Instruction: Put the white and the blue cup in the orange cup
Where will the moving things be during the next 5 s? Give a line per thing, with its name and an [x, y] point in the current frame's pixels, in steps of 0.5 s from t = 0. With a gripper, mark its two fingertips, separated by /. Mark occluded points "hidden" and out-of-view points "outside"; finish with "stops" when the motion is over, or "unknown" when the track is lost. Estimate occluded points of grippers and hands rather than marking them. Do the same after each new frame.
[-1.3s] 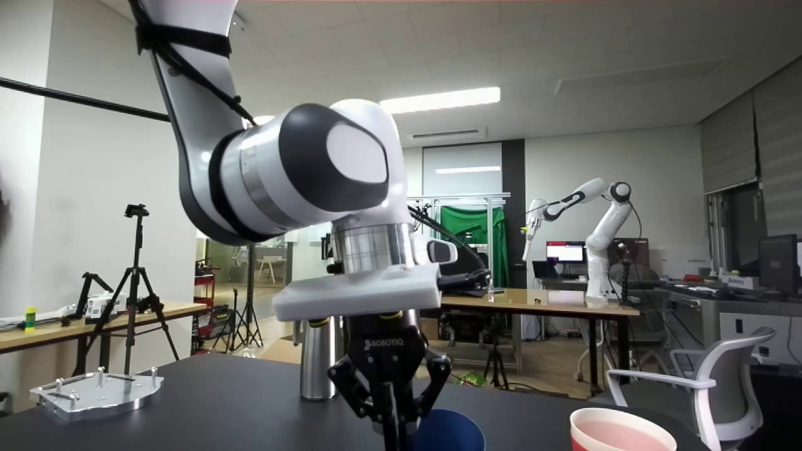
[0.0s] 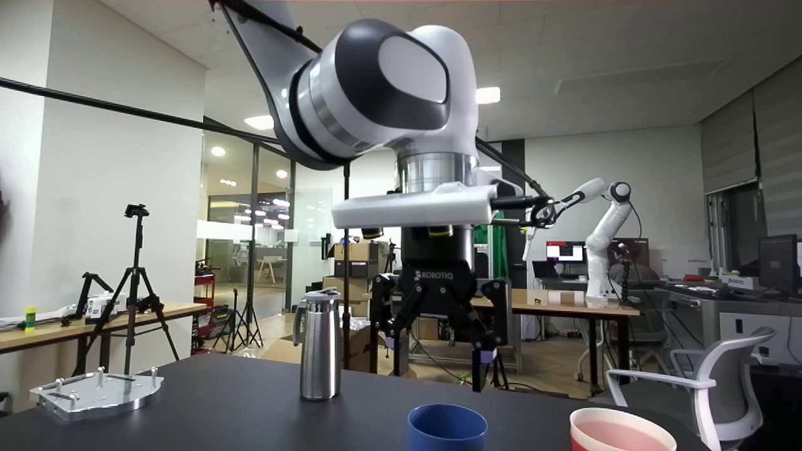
blue cup: [446, 433] [446, 433] [446, 433] [449, 433] [462, 430] [477, 412] [488, 361] [524, 305] [558, 297] [581, 324] [604, 352]
gripper: [476, 389]/[405, 376] [462, 423]/[381, 407] [447, 443]/[378, 434] outside [424, 450]/[422, 450] [442, 406]/[440, 405] [453, 333]/[451, 333] [489, 267]/[487, 267] [531, 258]/[529, 258] [559, 288]/[557, 288] [568, 311]/[565, 311]

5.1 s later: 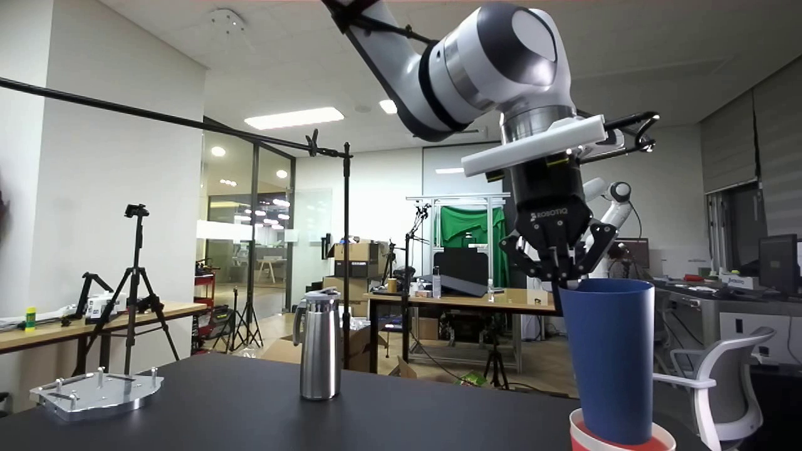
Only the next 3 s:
blue cup: [610, 360] [614, 381] [619, 404] [623, 420] [625, 428] [629, 435] [629, 435]
gripper: [568, 316]/[566, 316] [571, 338]/[569, 338] [576, 382]/[574, 382] [582, 418]/[579, 417] [585, 422]/[571, 420] [620, 389]/[559, 381] [639, 359]/[548, 353]

